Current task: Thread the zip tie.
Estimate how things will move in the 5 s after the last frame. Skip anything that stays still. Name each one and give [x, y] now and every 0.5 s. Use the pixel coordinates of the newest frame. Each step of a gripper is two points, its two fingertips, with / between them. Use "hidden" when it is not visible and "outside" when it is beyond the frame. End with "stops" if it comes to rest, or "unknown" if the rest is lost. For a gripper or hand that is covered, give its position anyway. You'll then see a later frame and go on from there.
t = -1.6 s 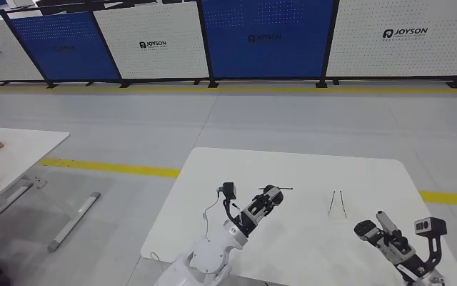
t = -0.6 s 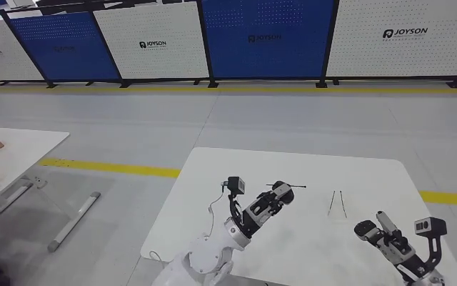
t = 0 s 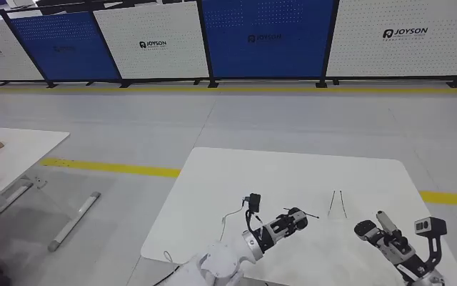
black zip tie: [301, 212] [297, 212] [293, 211] [288, 211] stops
robot's left gripper: [306, 211]/[306, 211] [303, 210]/[303, 210] [293, 209]/[293, 209] stops
robot's right gripper: [380, 213]/[357, 224] [380, 213]/[357, 224] [380, 213]/[357, 224] [372, 199]/[372, 215] [355, 194]/[362, 214] [342, 197]/[365, 210] [321, 200]/[351, 213] [325, 199]/[357, 211] [325, 202]/[361, 209] [328, 199]/[365, 206] [327, 201]/[368, 205]

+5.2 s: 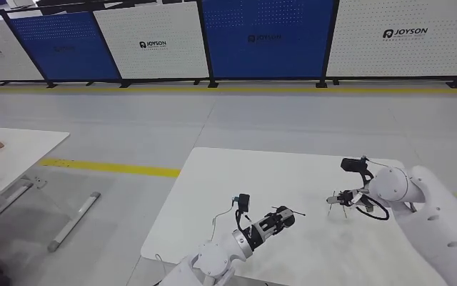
robot's right gripper: [327, 200]/[367, 204] [322, 199]/[362, 203] [320, 196]/[358, 201] [316, 200]/[353, 202] [321, 194]/[360, 200] [331, 200]/[353, 203] [336, 203]/[350, 205] [335, 201]/[350, 203] [334, 203]/[349, 205] [337, 204]/[348, 205] [337, 205]/[348, 206]

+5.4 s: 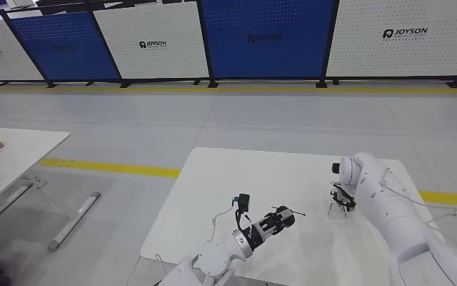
black zip tie: [343, 204] [343, 204] [343, 204] [342, 201] [341, 198] [341, 197] [342, 196] [343, 196] [343, 196] [345, 193] [348, 191]
robot's right gripper: [337, 206]/[348, 207] [341, 207]/[346, 207] [344, 206]/[344, 206] [341, 201]/[341, 201] [340, 200]/[340, 200] [339, 200]/[340, 200] [341, 197]/[341, 197] [342, 198]/[342, 198] [343, 198]/[343, 198] [343, 198]/[343, 199] [351, 189]/[352, 189]

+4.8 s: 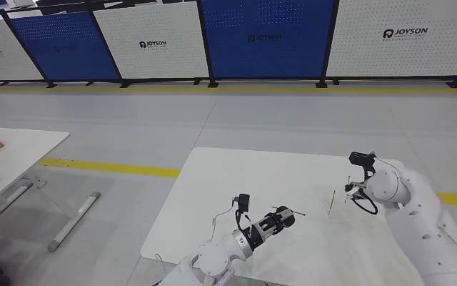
black zip tie: [288, 211] [288, 211] [288, 211] [288, 211] [288, 211] [288, 211] [290, 211] [295, 213] [301, 215] stops
black zip tie: [348, 189] [349, 194] [348, 196] [356, 197] [358, 199] [358, 200] [359, 202] [360, 201] [361, 200] [354, 211] [351, 214]
robot's left gripper: [293, 209]/[293, 209] [293, 209]/[293, 209] [293, 209]/[293, 209] [293, 209]/[293, 209] [293, 209]/[293, 209] [293, 209]/[293, 209] [293, 209]/[293, 209] [300, 211]/[300, 211] [306, 214]/[306, 214] stops
robot's right gripper: [347, 192]/[347, 192] [348, 197]/[348, 197] [348, 199]/[348, 199] [356, 195]/[357, 195] [352, 200]/[352, 200] [355, 201]/[356, 201] [353, 202]/[353, 202] [353, 202]/[353, 202] [355, 201]/[355, 201] [345, 214]/[345, 214] [345, 214]/[345, 214]

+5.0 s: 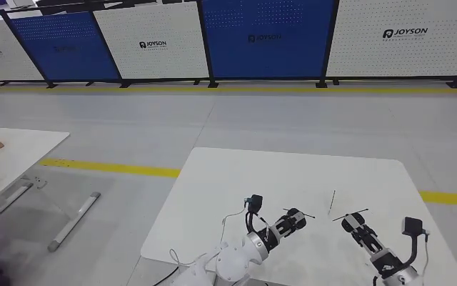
black zip tie: [351, 214] [347, 214] [342, 213] [340, 214] [343, 219] [340, 216] [336, 214] [333, 213] stops
robot's right gripper: [345, 214]/[345, 214] [349, 211]/[349, 211] [339, 210]/[339, 210] [336, 214]/[336, 214] [339, 219]/[339, 219] [330, 214]/[330, 214] stops

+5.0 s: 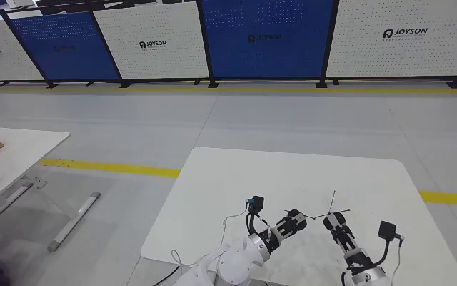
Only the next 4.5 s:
black zip tie: [332, 213] [332, 214] [332, 215] [335, 215] [333, 214] [335, 215] [341, 217] [341, 217] [337, 217] [336, 217]
robot's right gripper: [328, 213]/[328, 213] [329, 214]/[329, 214] [327, 214]/[327, 214] [330, 214]/[330, 214] [328, 214]/[328, 214] [329, 213]/[329, 213] [336, 217]/[336, 217] [336, 217]/[336, 217] [330, 217]/[330, 217] [331, 216]/[331, 216]

